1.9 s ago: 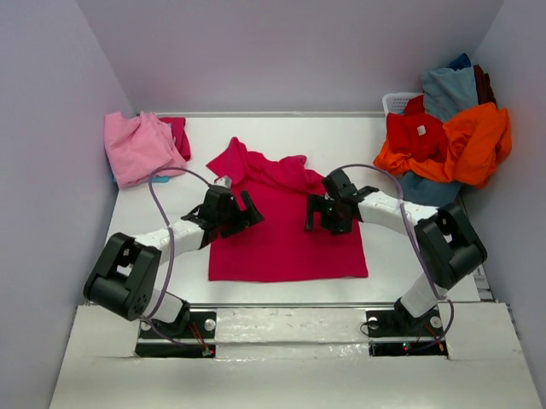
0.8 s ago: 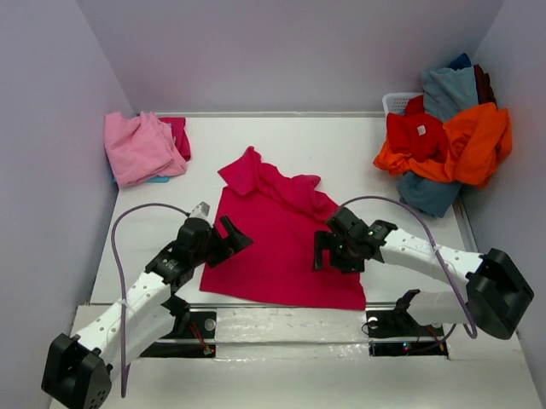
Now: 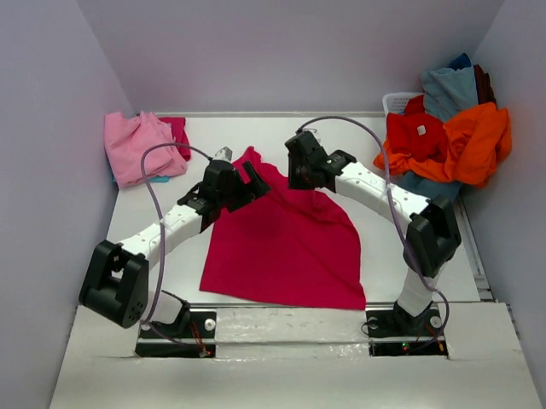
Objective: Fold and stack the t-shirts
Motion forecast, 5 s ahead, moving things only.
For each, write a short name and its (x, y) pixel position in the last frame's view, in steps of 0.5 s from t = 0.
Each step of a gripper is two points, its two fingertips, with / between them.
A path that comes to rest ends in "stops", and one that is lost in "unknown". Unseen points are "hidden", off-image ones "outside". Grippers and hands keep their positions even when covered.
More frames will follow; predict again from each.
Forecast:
left gripper: (269, 189)/(247, 205) (258, 177)/(236, 193) (256, 172)/(235, 189) (256, 172)/(235, 189) (257, 172)/(235, 189) (256, 173)/(235, 190) (257, 175)/(236, 192) (258, 174)/(237, 191) (258, 172)/(239, 189) (251, 162)/(231, 179) (250, 158)/(231, 175)
right gripper: (291, 187)/(297, 189) (297, 177)/(307, 180) (298, 183)/(307, 187) (304, 187)/(313, 189) (304, 187)/(313, 189) (305, 192)/(309, 193) (311, 175)/(313, 177) (327, 158)/(329, 159) (359, 150)/(362, 152) (372, 155)/(375, 158) (364, 153)/(384, 163)

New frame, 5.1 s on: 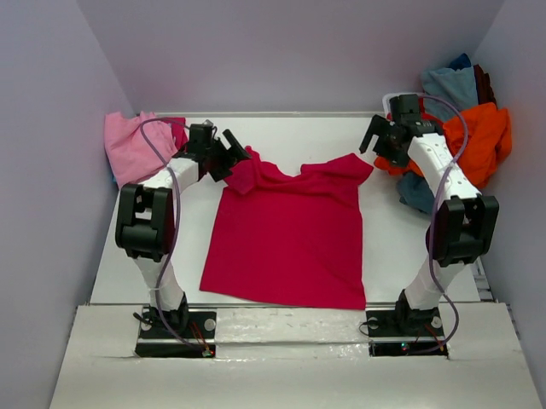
left gripper: (251, 158)/(231, 175) (236, 159)/(218, 177) (231, 164)/(217, 181) (230, 165)/(218, 179) (229, 166)/(220, 177) (226, 173)/(224, 176) (222, 165)/(220, 168) (214, 138)/(212, 140) (205, 127)/(203, 130) (207, 127)/(197, 137) (229, 141)/(210, 156)
right gripper: (361, 152)/(386, 164) (331, 182)/(354, 191) (319, 194)/(343, 203) (319, 194)/(343, 202) (318, 194)/(343, 202) (318, 191)/(342, 200) (317, 189)/(342, 197) (319, 187)/(344, 195) (319, 187)/(344, 196) (319, 187)/(344, 196) (321, 198)/(346, 207)

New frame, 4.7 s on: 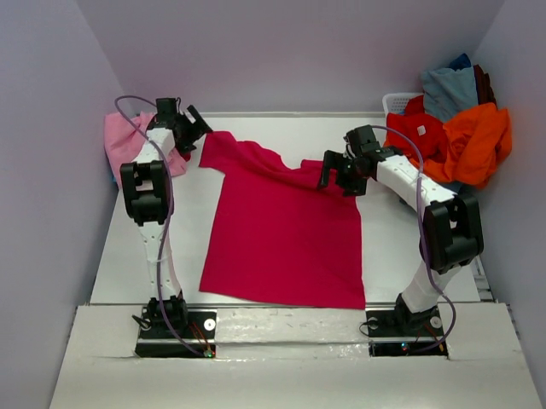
left gripper: (212, 131)/(195, 148) (245, 149)/(224, 163) (256, 180)/(236, 194) (264, 202)/(246, 216) (263, 217)/(244, 231) (256, 230)/(236, 244) (255, 217)/(234, 233) (267, 161)/(247, 176) (265, 148)/(245, 164) (266, 185)/(247, 200) (270, 199)/(251, 212)
right gripper: (319, 187)/(344, 196) (322, 208)/(347, 216) (320, 214)/(344, 222) (317, 218)/(342, 227) (319, 224)/(344, 234) (328, 244)/(353, 254) (331, 232)/(357, 241) (317, 174)/(342, 184) (318, 161)/(341, 173) (318, 198)/(338, 209) (314, 221)/(334, 230)

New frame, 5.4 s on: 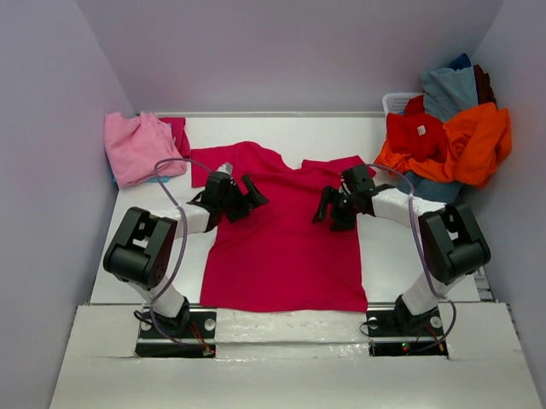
crimson t-shirt: (281, 230) (282, 234) (283, 240) (284, 246) (284, 248) (284, 248) (284, 248) (283, 248) (285, 246) (289, 243) (291, 241)
left gripper: (268, 201)/(249, 215) (264, 214)/(244, 228) (261, 216)/(240, 230) (257, 218)/(235, 232) (259, 202)/(238, 217) (263, 186)/(243, 202) (264, 183)/(244, 198) (265, 182)/(245, 197) (265, 187)/(245, 201) (265, 192)/(245, 207) (264, 196)/(245, 211)
right gripper: (313, 222)/(331, 229) (318, 236)/(338, 244) (321, 232)/(343, 240) (325, 228)/(348, 237) (312, 192)/(334, 199) (301, 176)/(318, 181) (299, 184)/(314, 188) (302, 183)/(309, 186) (312, 175)/(314, 177) (325, 163)/(327, 165) (337, 158)/(340, 159)

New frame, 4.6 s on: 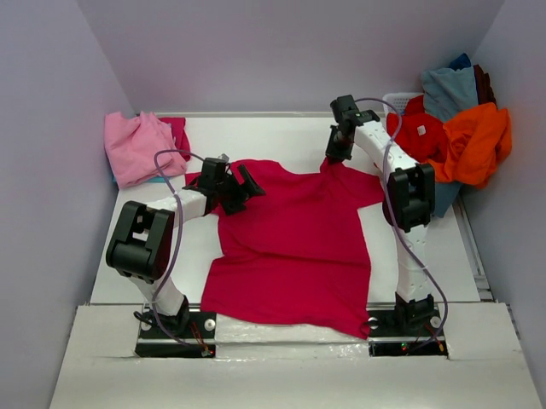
crimson t-shirt: (289, 243) (291, 240) (292, 240) (292, 239) (292, 239) (291, 239) (287, 234) (284, 231) (283, 228) (285, 226) (287, 225)
left gripper: (264, 193)/(245, 209) (264, 197)/(245, 212) (262, 197)/(242, 212) (263, 185)/(244, 201) (271, 154)/(251, 169) (276, 164)/(258, 179) (263, 159)/(246, 175) (250, 152)/(236, 169) (252, 143)/(235, 159) stops
right gripper: (328, 160)/(330, 162) (340, 157)/(342, 158) (351, 172)/(354, 174) (337, 165)/(363, 175) (328, 162)/(354, 172) (315, 172)/(340, 180) (307, 161)/(331, 171) (300, 154)/(323, 163) (302, 151)/(322, 161) (310, 149)/(329, 161) (315, 150)/(336, 162)

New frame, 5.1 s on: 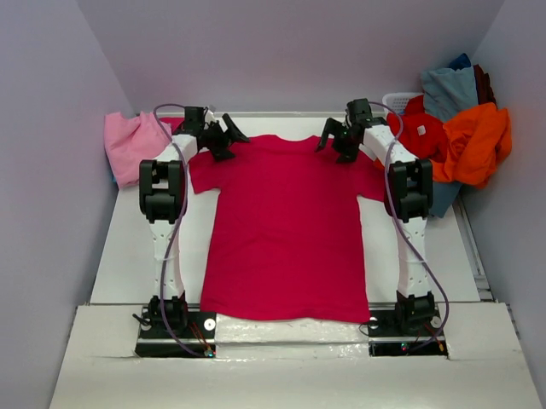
crimson t-shirt: (288, 225) (288, 225) (288, 225) (288, 225) (288, 225) (288, 225) (291, 224) (296, 222) (301, 222) stops
left gripper: (250, 141)/(235, 157) (266, 130)/(247, 142) (262, 173)/(243, 187) (293, 223)/(272, 234) (312, 259)/(291, 268) (323, 278)/(302, 285) (319, 284)/(298, 292) (308, 273)/(287, 283) (295, 260)/(276, 272) (283, 256)/(265, 270) (268, 252)/(250, 267)
right gripper: (316, 151)/(337, 162) (318, 141)/(340, 151) (316, 153)/(339, 162) (301, 154)/(323, 161) (284, 155)/(306, 163) (282, 154)/(302, 162) (292, 150)/(312, 159) (304, 150)/(325, 160) (315, 151)/(336, 161) (318, 152)/(340, 162) (326, 154)/(348, 166)

